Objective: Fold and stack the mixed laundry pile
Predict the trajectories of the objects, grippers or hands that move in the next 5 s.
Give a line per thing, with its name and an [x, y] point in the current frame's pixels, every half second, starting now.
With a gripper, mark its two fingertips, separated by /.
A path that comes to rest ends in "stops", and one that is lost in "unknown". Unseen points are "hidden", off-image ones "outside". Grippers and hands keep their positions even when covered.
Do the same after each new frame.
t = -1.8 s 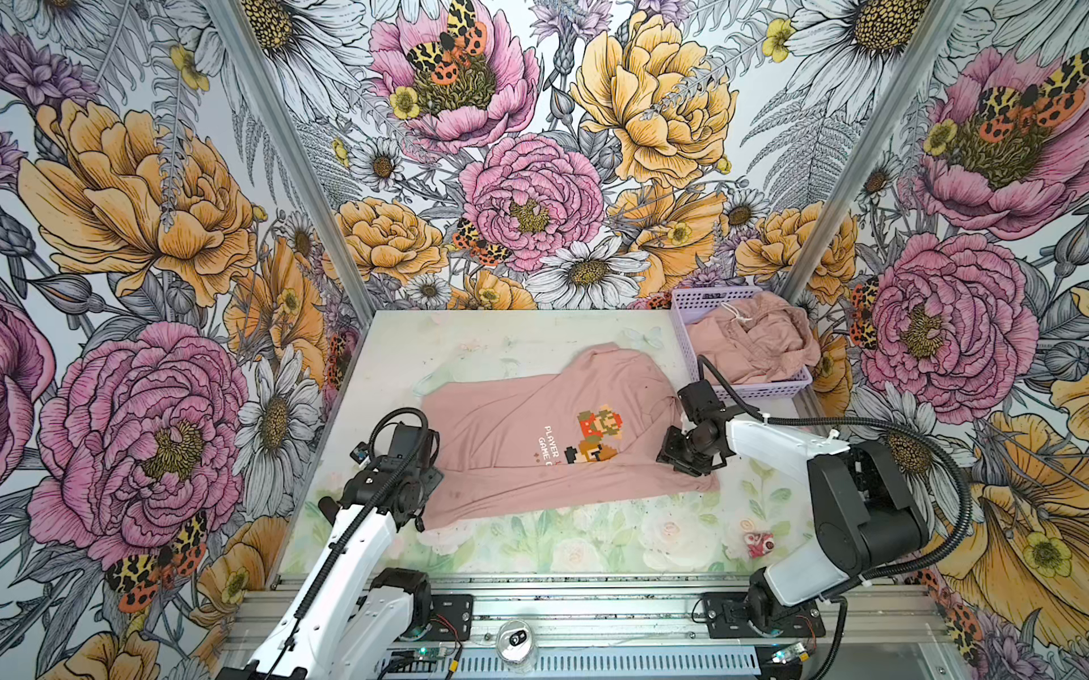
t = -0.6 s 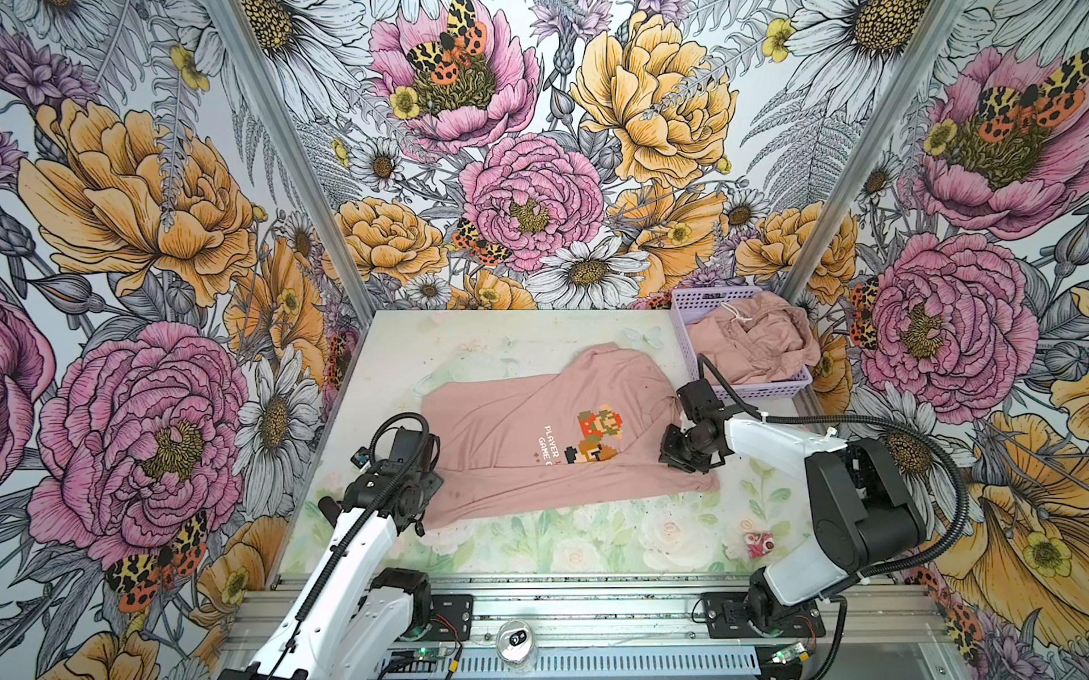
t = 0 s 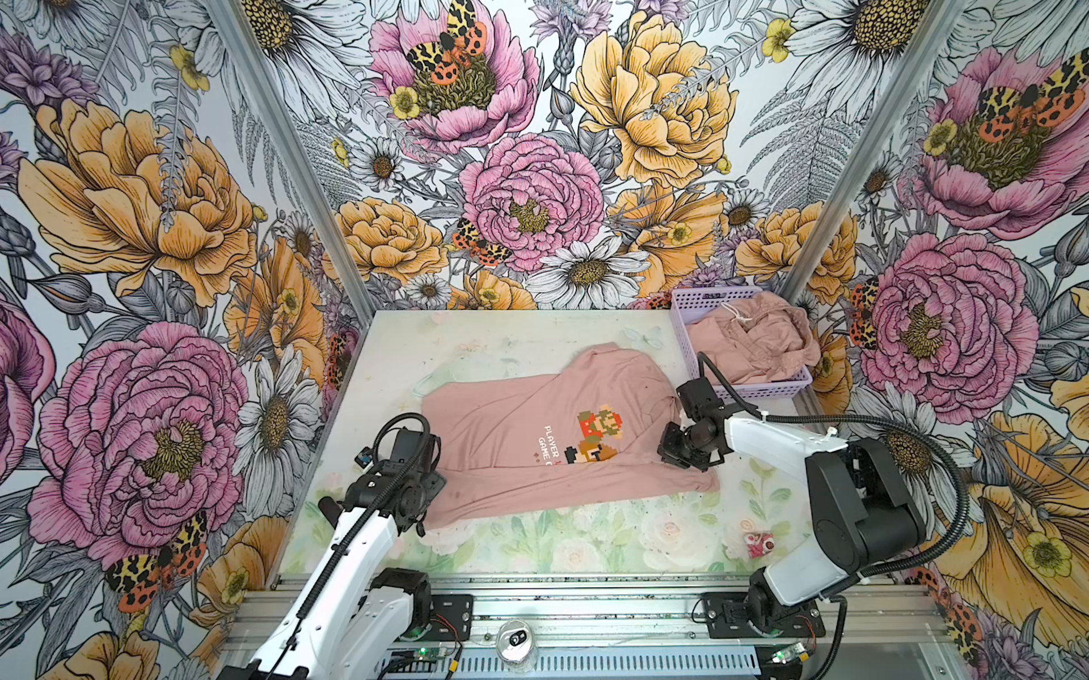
left gripper: [422, 515]/[415, 508] [428, 509]/[421, 502] [432, 507]/[425, 500] [434, 505]/[427, 498] [447, 501]/[439, 496] [457, 497]/[447, 493] [466, 492]/[456, 489] [467, 489]/[456, 487] [466, 488]/[456, 486] [469, 482]/[459, 481] [475, 465]/[460, 466]
right gripper: [660, 452]/[670, 464] [651, 434]/[658, 445] [635, 415]/[643, 425] [623, 410]/[633, 420] [630, 405]/[640, 413] [664, 436]/[675, 446] [699, 468]/[709, 480] [706, 480]/[714, 488] [712, 481]/[717, 488] [707, 451]/[718, 462] [689, 432]/[703, 442]

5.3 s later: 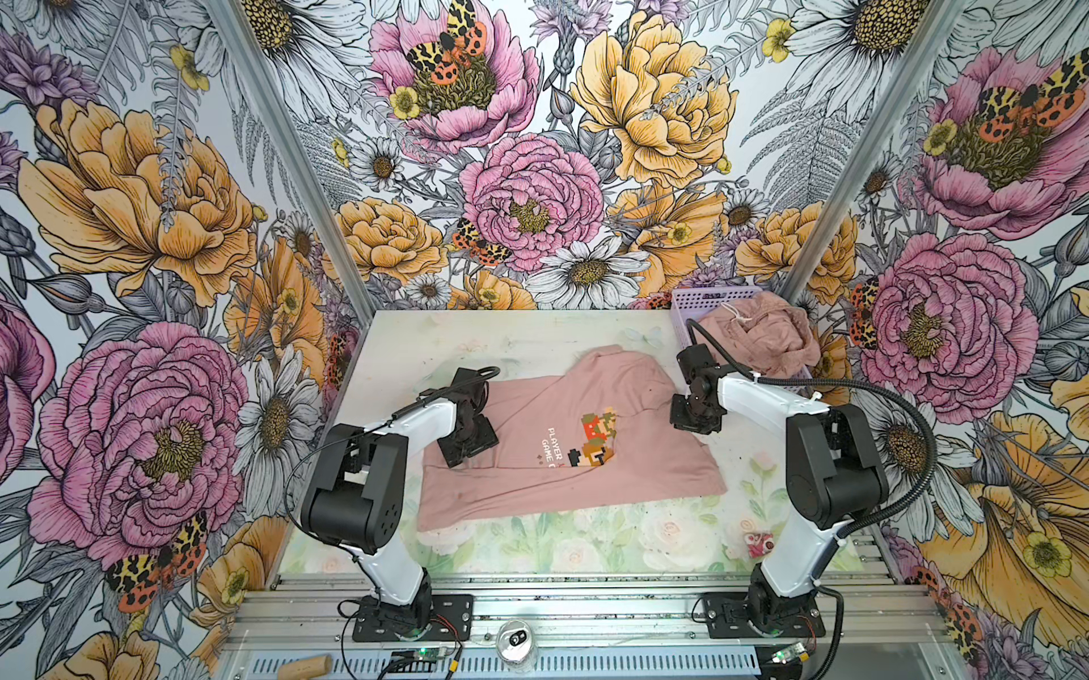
pink printed T-shirt: [573, 442] [573, 442] [572, 441] [563, 438] [555, 435] stops
left gripper: [478, 452]/[461, 456] [471, 443]/[449, 449] [463, 434]/[439, 442] [457, 429]/[441, 434] [452, 424]/[442, 426] stops

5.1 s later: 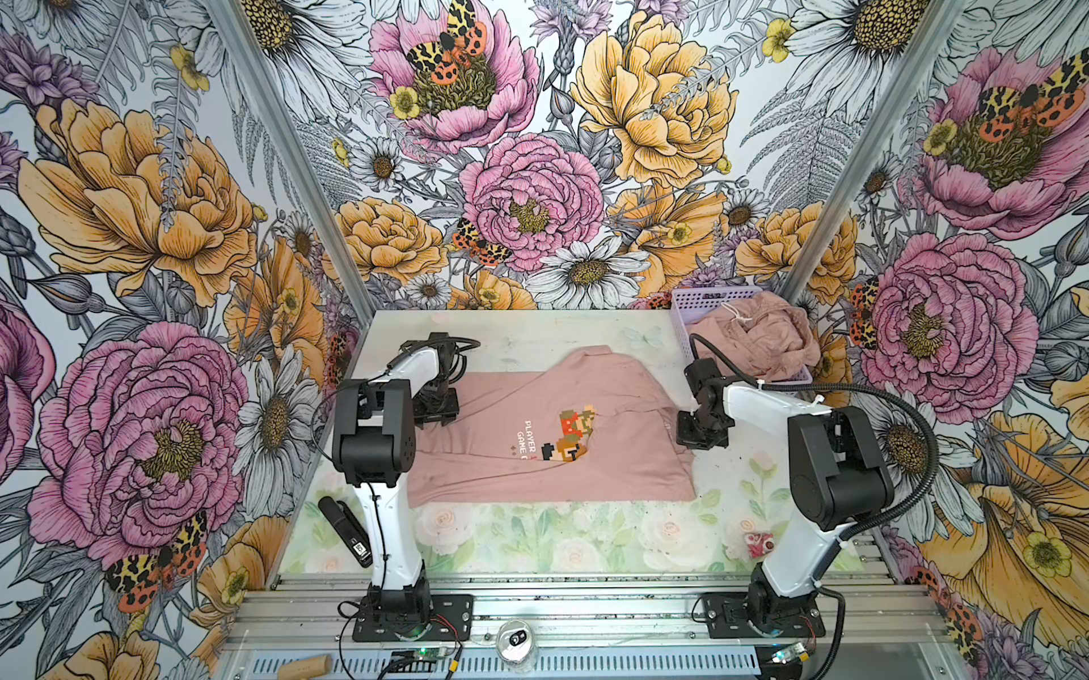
pink printed T-shirt: [551, 433] [551, 433] [552, 434] [553, 435] [570, 461] stops
left gripper: [449, 422]/[442, 423] [453, 422]/[429, 425] [467, 410]/[445, 415] [470, 427]/[461, 430] [499, 457]/[490, 461] [478, 403]/[459, 410] [459, 393]/[440, 400] [459, 395]/[442, 402] [470, 405]/[454, 411] [457, 401]/[447, 406] [448, 395]/[440, 400]
right gripper: [681, 440]/[687, 445] [681, 428]/[694, 435] [636, 400]/[654, 405] [642, 413]/[650, 416] [664, 440]/[672, 444] [664, 437]/[684, 440] [658, 431]/[679, 434] stops

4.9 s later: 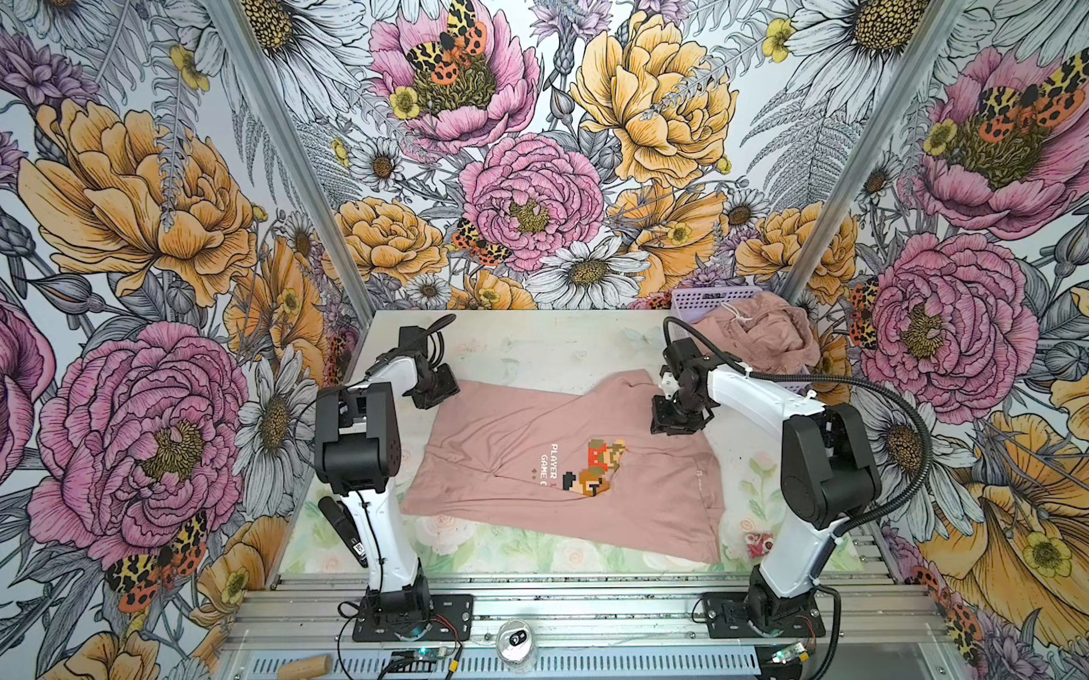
right gripper: [653, 430]/[674, 433] [653, 430]/[674, 433] [653, 430]/[674, 433] [653, 430]/[674, 433] [653, 428]/[673, 431] [646, 392]/[666, 396] [638, 384]/[657, 388] [629, 376]/[649, 380] [628, 361]/[647, 365] [626, 362]/[645, 367] [621, 371]/[640, 375]

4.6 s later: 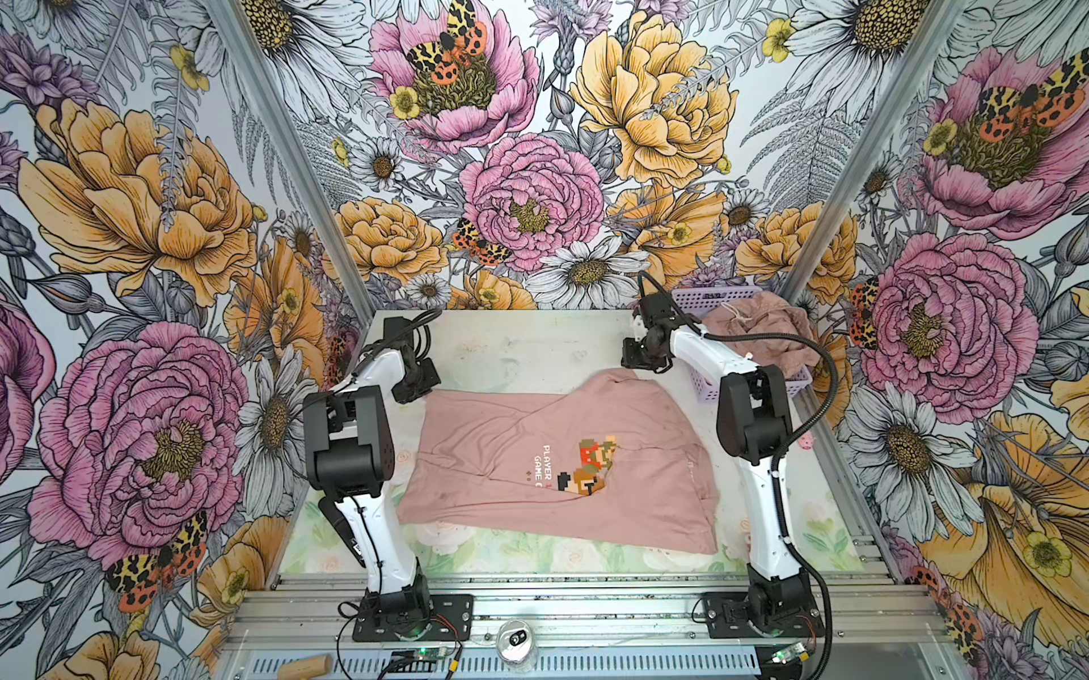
right gripper: [624, 365]/[643, 371] [620, 373]/[639, 376] [619, 372]/[637, 376] [621, 367]/[639, 371] [624, 368]/[640, 371] [626, 371]/[638, 373] [628, 373]/[635, 375] [634, 359]/[641, 360] [640, 370]/[647, 372] [638, 432]/[645, 434] [637, 433]/[645, 436]

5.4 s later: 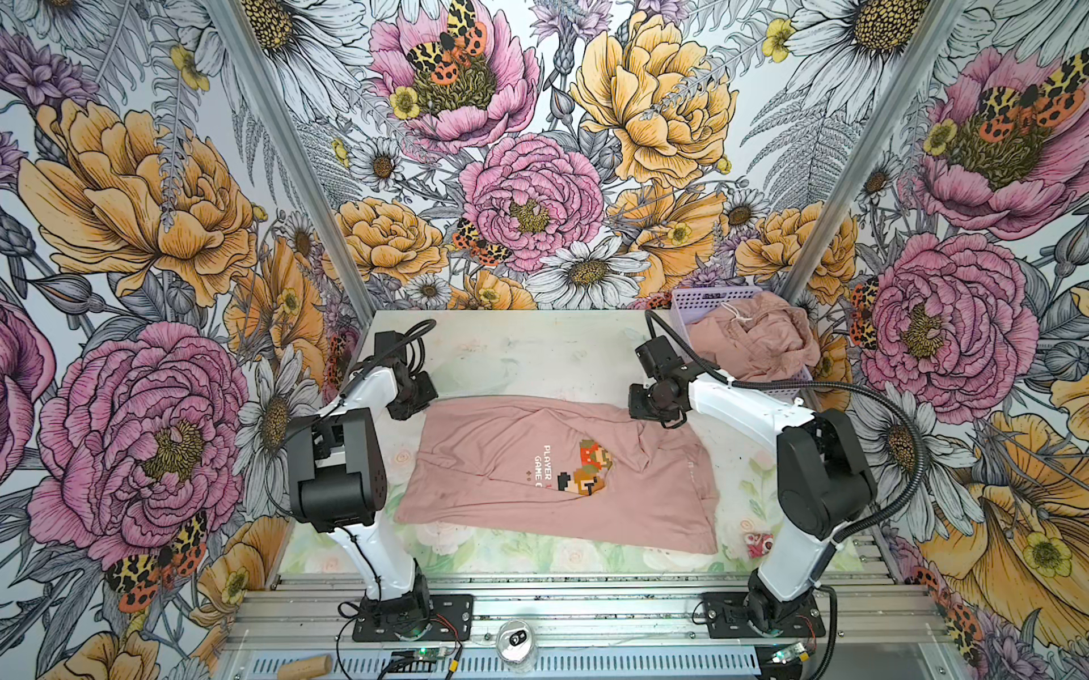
right gripper: [635, 416]/[643, 420] [623, 425]/[632, 428] [612, 437]/[621, 441] [615, 430]/[629, 435] [620, 431]/[633, 435] [624, 432]/[638, 435] [623, 434]/[638, 437] [618, 438]/[635, 440] [613, 442]/[631, 444] [620, 441]/[639, 442] [624, 440]/[643, 440]

